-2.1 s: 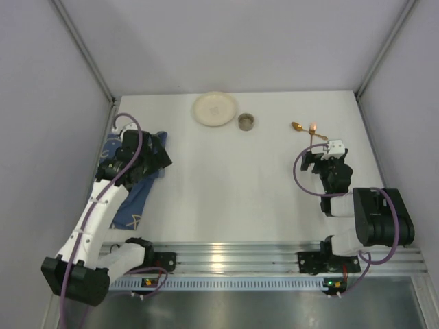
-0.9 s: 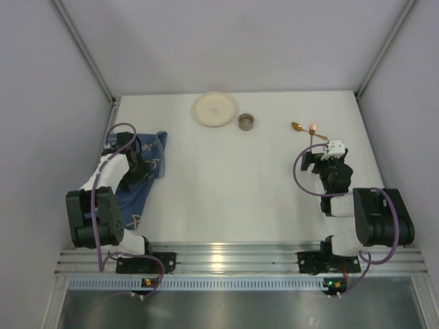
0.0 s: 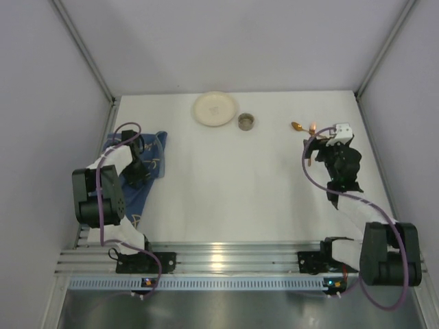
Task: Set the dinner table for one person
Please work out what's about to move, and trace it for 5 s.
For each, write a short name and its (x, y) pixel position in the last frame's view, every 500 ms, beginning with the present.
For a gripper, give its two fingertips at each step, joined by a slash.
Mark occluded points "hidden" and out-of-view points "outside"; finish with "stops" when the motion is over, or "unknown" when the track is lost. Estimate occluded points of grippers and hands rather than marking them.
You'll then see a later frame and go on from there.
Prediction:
blue cloth placemat: (133, 175) (135, 175) (147, 175) (176, 180) (176, 180) (176, 180) (185, 181) (220, 185) (229, 188) (230, 190) (237, 177)
robot's left gripper: (137, 188)/(144, 184) (143, 186)/(143, 186) (215, 159)/(215, 159) (218, 188)/(242, 189) (138, 209)/(157, 192) (136, 219)/(152, 199) (136, 214)/(152, 195) (154, 215)/(172, 200) (172, 231)/(191, 222) (185, 245)/(197, 240) (195, 222)/(195, 222)
robot's right gripper: (305, 140)/(329, 137) (303, 144)/(328, 142) (310, 152)/(336, 154) (308, 157)/(332, 163) (264, 183)/(280, 192) (237, 200)/(253, 208) (240, 204)/(240, 204) (288, 184)/(288, 184) (293, 198)/(293, 198) stops

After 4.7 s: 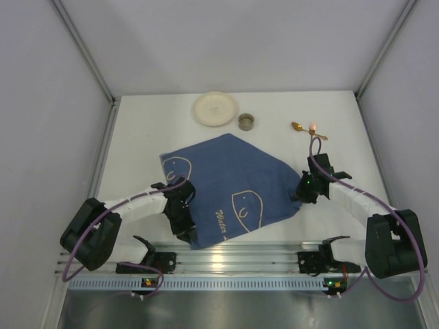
blue cloth placemat: (230, 190) (241, 171) (235, 136) (230, 167) (232, 194) (233, 195) (233, 195) (233, 195) (232, 195) (228, 193) (228, 193)
robot's left gripper: (192, 242)/(195, 240) (199, 200)/(199, 200) (178, 92)/(178, 92) (160, 196)/(160, 196) (153, 215)/(174, 199) (150, 185)/(168, 170) (156, 175)/(169, 164) (159, 171)/(171, 161) (168, 159)/(168, 159) (147, 155)/(166, 144) (156, 167)/(175, 157)
robot's right gripper: (294, 199)/(294, 199) (291, 184)/(291, 184) (297, 80)/(297, 80) (296, 191)/(297, 191) (289, 192)/(307, 201) (280, 174)/(298, 182) (281, 176)/(299, 183) (286, 182)/(305, 188) (286, 181)/(306, 187) (286, 184)/(306, 189) (278, 176)/(286, 179)

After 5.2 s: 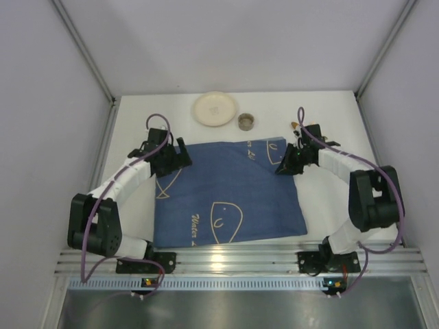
cream plate: (215, 109) (215, 109) (215, 109) (215, 109) (215, 109) (215, 109) (221, 105) (224, 94) (220, 94) (228, 188) (230, 188)
small brownish cup: (246, 122) (246, 122) (246, 122) (246, 122) (246, 122) (246, 122) (249, 124) (257, 130) (263, 135) stops
robot's left gripper: (171, 172)/(191, 163) (180, 203)/(201, 196) (180, 203)/(200, 195) (179, 186)/(201, 181) (187, 137)/(206, 127) (196, 132)/(211, 119) (202, 127)/(213, 115) (213, 114)/(213, 114) (200, 109)/(200, 109) (203, 194)/(203, 194) (194, 200)/(211, 195)
robot's right gripper: (276, 172)/(277, 173) (276, 162)/(276, 162) (292, 158)/(292, 158) (294, 154)/(295, 154) (298, 143)/(317, 156) (301, 172)/(321, 184) (303, 179)/(324, 192) (303, 181)/(324, 195) (298, 176)/(318, 188) (294, 170)/(314, 180) (293, 170)/(312, 180)

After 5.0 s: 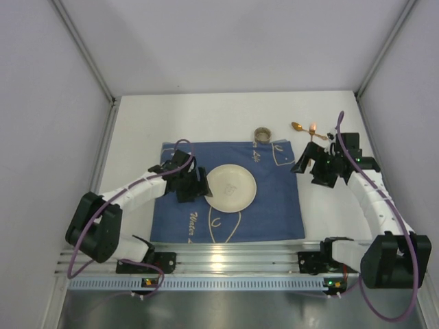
small brownish cup: (263, 135) (262, 135) (262, 134) (260, 130) (269, 124) (278, 143) (277, 164) stops
robot's left gripper: (194, 200)/(211, 195) (190, 182)/(208, 176) (182, 194)/(200, 189) (183, 192)/(201, 188) (184, 187)/(202, 184) (185, 177)/(208, 173) (179, 185)/(201, 179) (180, 186)/(202, 180) (183, 187)/(205, 181) stops
robot's right gripper: (293, 170)/(312, 180) (279, 129)/(295, 138) (259, 135)/(273, 142) (264, 135)/(264, 135) (272, 122)/(273, 122) (285, 163)/(286, 163) (273, 161)/(291, 166) (305, 138)/(321, 144) (308, 124)/(322, 130) (305, 127)/(319, 132) (302, 138)/(315, 144)

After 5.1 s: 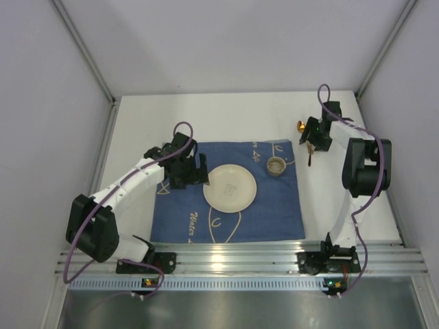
gold spoon: (305, 136) (303, 137) (303, 137) (300, 137) (300, 137) (300, 138) (291, 142) (273, 189) (267, 203) stops
robot's left gripper: (186, 187)/(208, 183) (188, 186)/(210, 182) (188, 185)/(209, 180) (188, 185)/(209, 181) (188, 185)/(209, 181) (188, 185)/(209, 180) (178, 165)/(202, 160) (159, 178)/(181, 168) (156, 185)/(177, 173) (158, 188)/(179, 176) (176, 173)/(198, 164)
robot's right gripper: (300, 144)/(313, 149) (298, 140)/(310, 145) (294, 133)/(305, 137) (296, 138)/(303, 140) (299, 136)/(301, 136) (300, 137)/(300, 137) (290, 139)/(290, 139) (271, 201)/(271, 201) (267, 198)/(268, 198) (270, 199)/(273, 200) (292, 148)/(317, 153)

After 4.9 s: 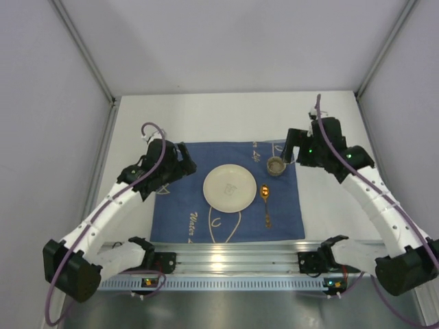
copper fork: hidden (310, 143) (310, 143) (311, 145) (285, 131) (281, 142) (276, 145) (200, 157) (194, 182) (191, 193) (191, 193)
robot's left gripper: (173, 175)/(195, 166) (179, 178)/(200, 169) (169, 197)/(189, 186) (170, 198)/(191, 188) (200, 166)/(222, 164) (261, 175)/(282, 180) (277, 176)/(277, 176) (215, 182)/(215, 182) (200, 203)/(200, 203) (198, 212)/(198, 212) (190, 225)/(197, 215)
robot's right gripper: (283, 155)/(308, 158) (305, 144)/(325, 152) (307, 139)/(316, 142) (312, 141)/(313, 141) (289, 127)/(289, 127) (282, 139)/(282, 139) (281, 142)/(282, 142) (271, 141)/(288, 153) (271, 143)/(288, 155) (272, 150)/(289, 161) (272, 153)/(290, 164)

